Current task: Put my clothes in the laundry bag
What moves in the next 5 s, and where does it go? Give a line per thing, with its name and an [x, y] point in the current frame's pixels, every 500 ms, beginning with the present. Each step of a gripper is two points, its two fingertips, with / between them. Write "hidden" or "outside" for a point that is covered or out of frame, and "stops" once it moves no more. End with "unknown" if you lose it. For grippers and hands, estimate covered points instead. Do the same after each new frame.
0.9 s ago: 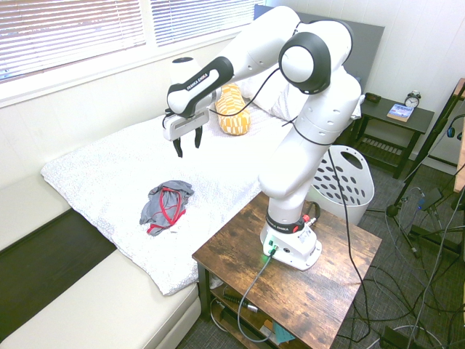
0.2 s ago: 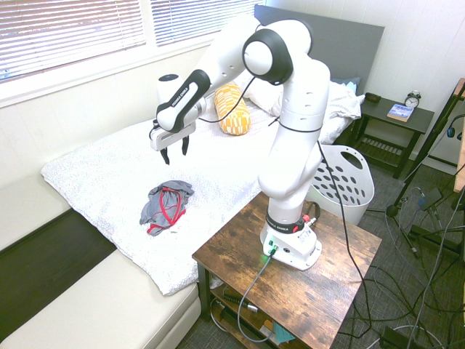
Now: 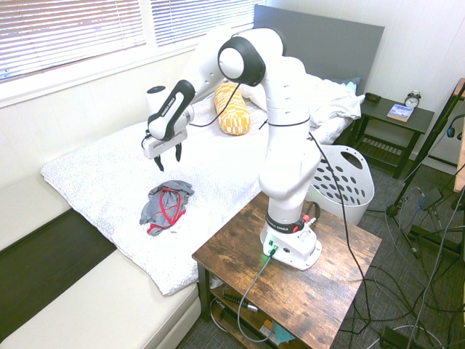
gray garment with red trim: [166, 207] [166, 207] [166, 207] [166, 207] [167, 207] [167, 206] [166, 204] [165, 202] [172, 172] [211, 126] [302, 100]
robot gripper: [163, 171]/[179, 161] [148, 201]/[162, 190] [149, 210]/[162, 197] [156, 212]/[171, 199] [159, 209]/[167, 202] [160, 204]/[164, 200] [157, 197]/[161, 193] [155, 189]/[159, 186] [163, 148]/[167, 145] [203, 93]/[207, 90] [290, 65]/[294, 63]

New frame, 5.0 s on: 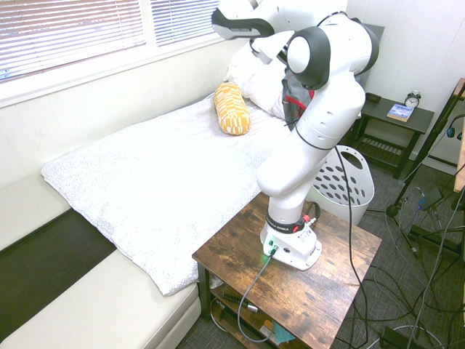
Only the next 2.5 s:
gray garment with red trim: [302, 100] [332, 153] [330, 178] hidden hidden hidden
robot gripper: [290, 65]/[294, 63] [321, 121]/[324, 118] [319, 147]/[324, 144] [279, 135]/[288, 130] [238, 122]/[252, 116] [217, 115]/[233, 109]

